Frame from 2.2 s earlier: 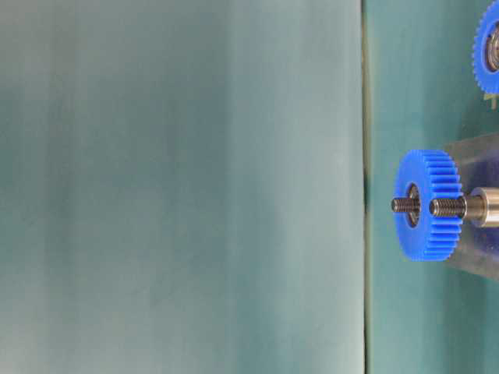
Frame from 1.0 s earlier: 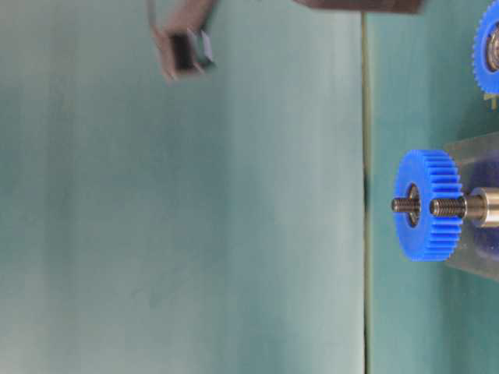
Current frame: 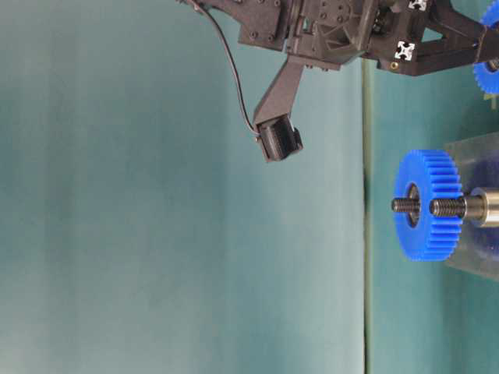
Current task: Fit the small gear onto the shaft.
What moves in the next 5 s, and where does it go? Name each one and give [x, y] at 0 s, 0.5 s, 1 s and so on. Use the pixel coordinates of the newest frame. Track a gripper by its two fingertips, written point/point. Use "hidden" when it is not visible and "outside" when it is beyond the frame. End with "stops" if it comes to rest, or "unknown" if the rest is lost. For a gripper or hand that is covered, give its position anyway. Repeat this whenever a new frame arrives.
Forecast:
small blue gear: [496, 47] [491, 45] [381, 155] [399, 173] [418, 191] [437, 205] [452, 206] stops
black robot gripper: [497, 48]/[497, 43] [492, 45]/[488, 41] [369, 152]/[366, 148] [389, 171]/[385, 167] [408, 189]/[405, 185] [424, 205]/[420, 201] [419, 213]/[416, 210] [396, 227]/[393, 224] [404, 231]/[402, 227] [412, 234]/[410, 230] [422, 210]/[419, 206]

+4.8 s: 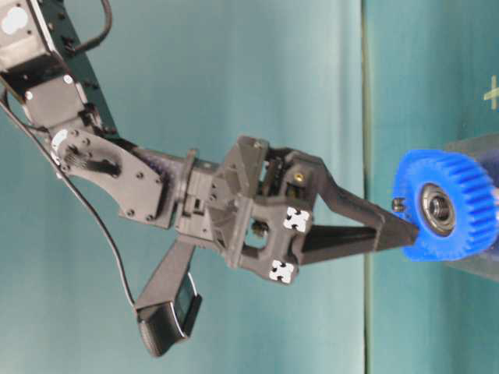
small blue gear: [451, 207] [456, 208] [458, 208] [461, 207] stops
black robot gripper: [417, 235]/[415, 231] [428, 175]/[425, 172] [392, 181]/[389, 178] [418, 204]/[415, 201] [460, 113]/[458, 109] [421, 160]/[418, 157] [442, 152]/[439, 149] [418, 83]/[416, 80] [321, 82]/[322, 78] [306, 40]/[310, 37] [322, 23]/[326, 19]

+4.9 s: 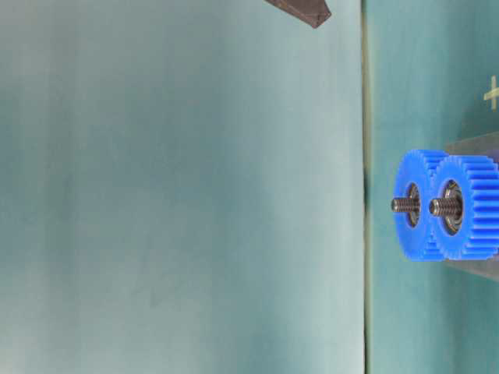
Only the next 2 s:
black robot gripper: [321, 23]/[325, 19] [326, 26]/[330, 22] [331, 33]/[336, 29] [335, 41]/[340, 37] [335, 41]/[340, 37]

